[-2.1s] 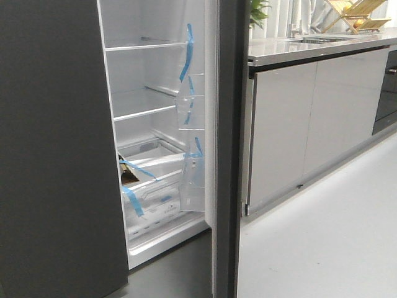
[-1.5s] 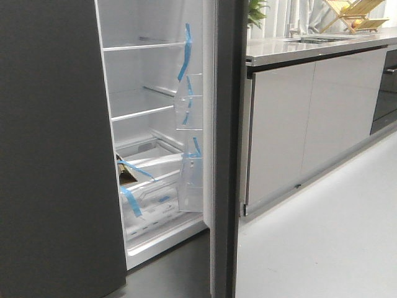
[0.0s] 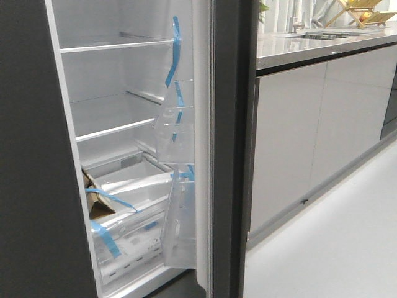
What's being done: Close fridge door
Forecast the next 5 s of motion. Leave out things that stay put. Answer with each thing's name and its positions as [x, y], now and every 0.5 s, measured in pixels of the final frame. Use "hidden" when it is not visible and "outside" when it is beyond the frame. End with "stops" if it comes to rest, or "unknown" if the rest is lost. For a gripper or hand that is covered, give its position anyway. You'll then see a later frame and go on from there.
dark gray fridge door: [217, 152] [226, 151] [239, 149] [260, 150] [271, 150] stops

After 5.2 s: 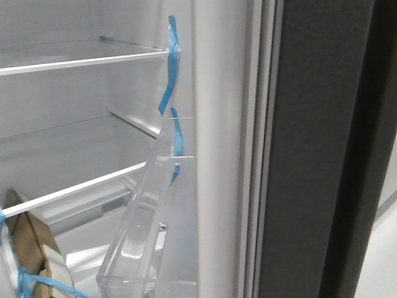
dark gray fridge door: [273, 150] [273, 150] [273, 150] [273, 150] [270, 150] [223, 148] [158, 144] [132, 146] [128, 147] stops

